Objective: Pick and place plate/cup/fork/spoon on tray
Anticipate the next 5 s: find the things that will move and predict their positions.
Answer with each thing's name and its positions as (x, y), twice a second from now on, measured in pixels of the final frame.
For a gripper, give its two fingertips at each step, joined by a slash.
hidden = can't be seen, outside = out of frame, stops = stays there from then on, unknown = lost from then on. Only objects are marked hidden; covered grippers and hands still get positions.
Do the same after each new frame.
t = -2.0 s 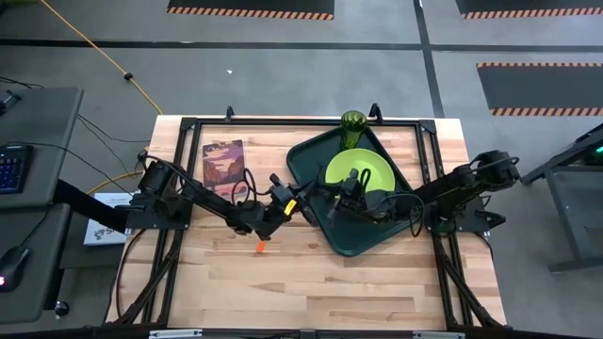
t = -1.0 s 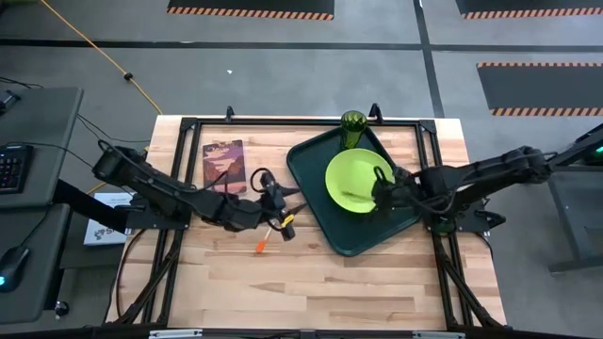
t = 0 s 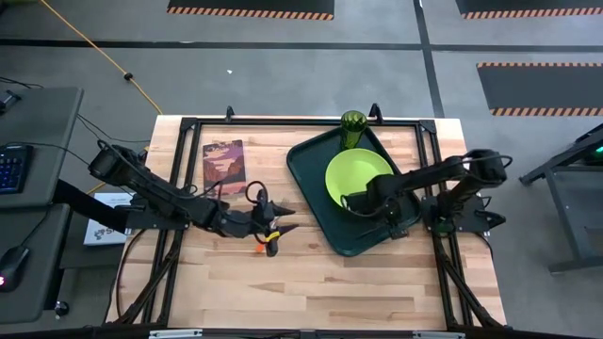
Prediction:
robot's left gripper: (295, 213)/(298, 225) (295, 213)/(298, 225) (295, 213)/(298, 225) (295, 213)/(298, 225) (295, 211)/(298, 223) (295, 211)/(298, 223) (295, 211)/(298, 223) (295, 211)/(298, 223) (295, 211)/(298, 223) (276, 207)/(281, 217) (271, 210)/(278, 217)
robot's right gripper: (395, 221)/(395, 221) (401, 220)/(401, 220) (398, 220)/(398, 220) (400, 223)/(398, 215) (398, 208)/(396, 198) (397, 180)/(398, 180) (399, 176)/(399, 176) (391, 177)/(391, 177) (386, 170)/(386, 170) (369, 166)/(369, 166) (365, 166)/(365, 166)

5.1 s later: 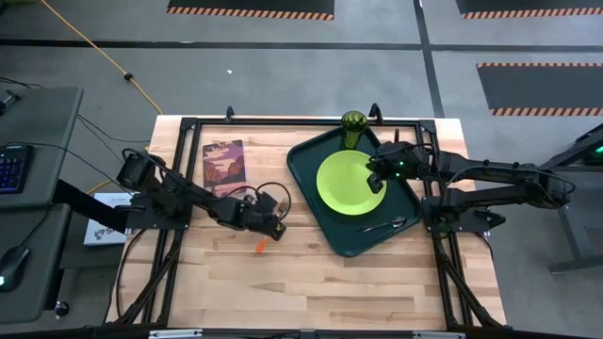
orange-handled fork: (272, 226) (272, 226) (275, 226) (301, 227) (328, 223) (329, 214) stops
robot's left gripper: (273, 212)/(280, 218) (273, 220)/(278, 225) (278, 222)/(278, 222) (316, 225)/(316, 225) (344, 219)/(344, 219) (333, 208)/(333, 209) stops
robot's right gripper: (365, 166)/(365, 166) (366, 166)/(366, 166) (365, 167)/(365, 167) (361, 164)/(361, 164) (367, 184)/(367, 184) (368, 214)/(368, 214) (362, 226)/(362, 226) (359, 226)/(359, 226) (359, 228)/(359, 228) (359, 225)/(359, 225) (356, 230)/(356, 230)

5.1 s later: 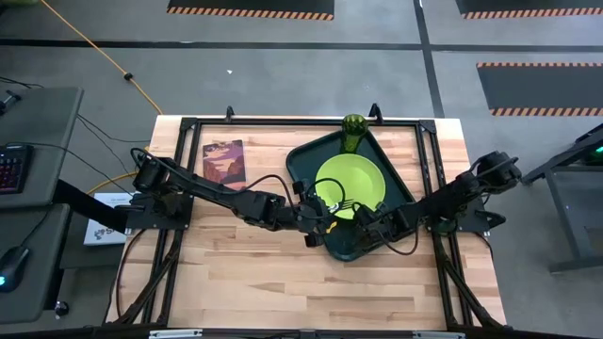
orange-handled fork: (328, 210) (327, 209) (327, 208) (336, 216) (356, 227) (365, 222) (367, 226) stops
robot's left gripper: (329, 208)/(329, 208) (329, 208)/(329, 208) (329, 207)/(329, 207) (338, 214)/(338, 214) (366, 227)/(366, 227) (375, 215)/(376, 216) (377, 222)/(377, 222) (375, 222)/(376, 223) (373, 218)/(375, 222) (365, 205)/(367, 213) (325, 199)/(325, 199)
robot's right gripper: (356, 230)/(356, 230) (357, 234)/(357, 234) (357, 235)/(357, 235) (375, 212)/(375, 212) (384, 190)/(384, 190) (386, 184)/(386, 184) (386, 183)/(386, 183) (386, 182)/(386, 182) (386, 182)/(386, 182) (387, 195)/(387, 195) (397, 223)/(397, 223)

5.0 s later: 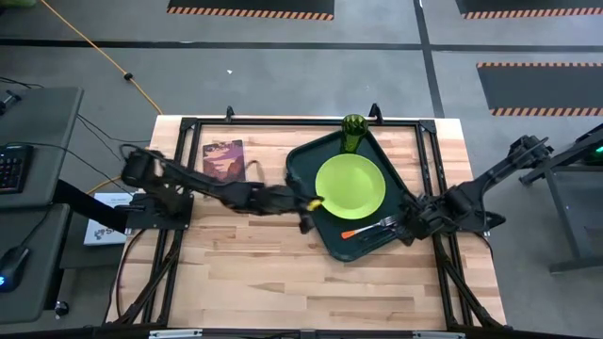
robot's left gripper: (325, 199)/(325, 199) (309, 194)/(309, 194) (309, 198)/(309, 198) (309, 199)/(309, 199) (285, 185)/(285, 185) (272, 167)/(272, 167) (256, 169)/(256, 169) (248, 185)/(248, 185) (244, 193)/(244, 193) stops
robot's right gripper: (397, 223)/(397, 223) (399, 229)/(399, 229) (397, 224)/(397, 224) (394, 219)/(394, 219) (379, 213)/(379, 213) (371, 201)/(371, 201) (375, 196)/(375, 196) (373, 197)/(373, 197) (377, 199)/(377, 199) (382, 203)/(382, 203) (378, 198)/(378, 198)

